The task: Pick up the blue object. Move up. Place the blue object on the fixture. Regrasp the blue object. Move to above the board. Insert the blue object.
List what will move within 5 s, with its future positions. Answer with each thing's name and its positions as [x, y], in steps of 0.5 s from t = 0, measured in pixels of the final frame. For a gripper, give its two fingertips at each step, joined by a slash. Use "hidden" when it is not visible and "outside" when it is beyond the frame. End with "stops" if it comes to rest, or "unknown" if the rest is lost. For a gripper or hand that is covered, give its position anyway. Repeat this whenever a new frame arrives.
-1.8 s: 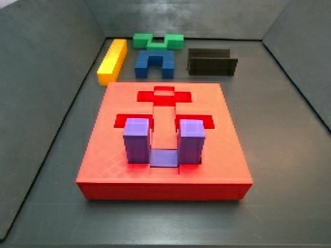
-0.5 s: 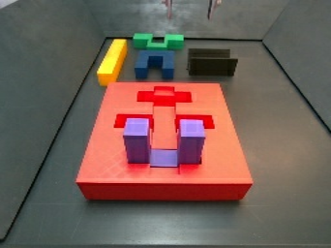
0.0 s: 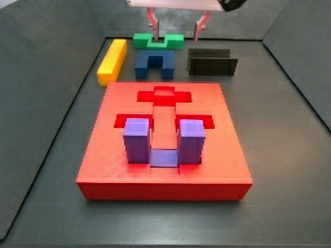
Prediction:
gripper: [194, 39]/[158, 38] [183, 45]/[149, 44] [184, 53]/[151, 51] [183, 54]/[150, 52] [183, 57]/[151, 54] [187, 59]/[155, 57] [186, 64]/[154, 62] [179, 66]/[148, 63] [179, 69]/[148, 66] [178, 72]/[148, 68] [177, 76]/[147, 71]

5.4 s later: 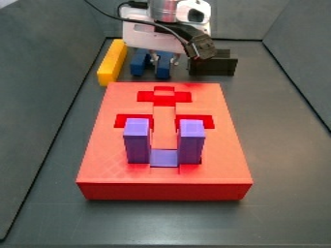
blue U-shaped block: [152, 63] [151, 64] [151, 62] [151, 61] [156, 42] [164, 30] [184, 13] [198, 2] [207, 6] [216, 10] [222, 23]
gripper: [170, 73]/[156, 72] [169, 75]/[156, 73] [168, 75]/[155, 74] [170, 70]/[156, 69] [170, 56]/[155, 55] [187, 35]/[172, 35] [208, 13]/[192, 16] outside outside [238, 2]/[222, 4] [247, 21]/[231, 23]

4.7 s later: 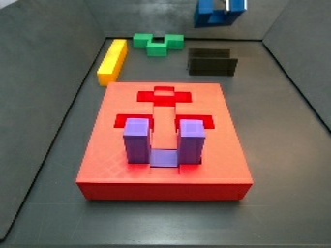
blue U-shaped block: [220, 11] [223, 32] [218, 44] [217, 42] [221, 42] [220, 48] [219, 52] stops
gripper: [243, 8]/[227, 10] [246, 30]/[230, 32] [242, 41]/[226, 43] [240, 39]/[225, 40] [245, 40]/[230, 41] [245, 46]/[230, 47] [242, 49]/[227, 50] [253, 44]/[219, 47] [258, 28]/[221, 32] [258, 32]/[222, 29] [255, 39]/[220, 31]

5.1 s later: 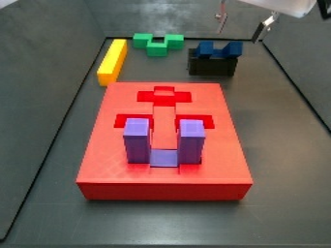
gripper: [254, 40]/[219, 31] [243, 43]/[209, 31] [237, 47]/[201, 30] [247, 47]/[210, 34] [269, 39]/[229, 35] [257, 46]/[222, 41] [251, 50]/[218, 46] [246, 54]/[215, 50] [247, 52]/[216, 47] [246, 54]/[215, 49] [245, 56]/[214, 51]

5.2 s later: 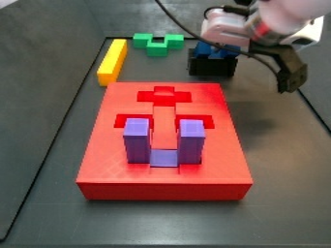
blue U-shaped block: [217, 53] [216, 53] [216, 53] [216, 53] [216, 52] [216, 52] [215, 51] [214, 51] [214, 52] [227, 23] hidden
gripper: [250, 54]/[218, 49] [251, 54]/[219, 49] [250, 56]/[218, 51] [249, 50]/[217, 46] [248, 47]/[216, 45] [247, 50]/[215, 48] [237, 49]/[223, 48] [238, 49]/[223, 48] [237, 51]/[222, 50] [249, 29]/[233, 29] outside

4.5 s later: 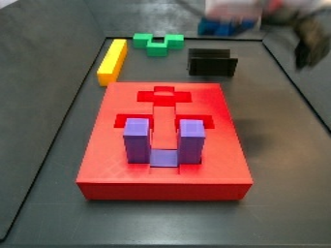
blue U-shaped block: [227, 23] hidden hidden hidden hidden hidden hidden hidden [188, 0] [202, 13] [184, 30]
gripper: [249, 29]/[233, 29] outside outside outside outside outside outside outside outside outside [220, 12]/[194, 12]

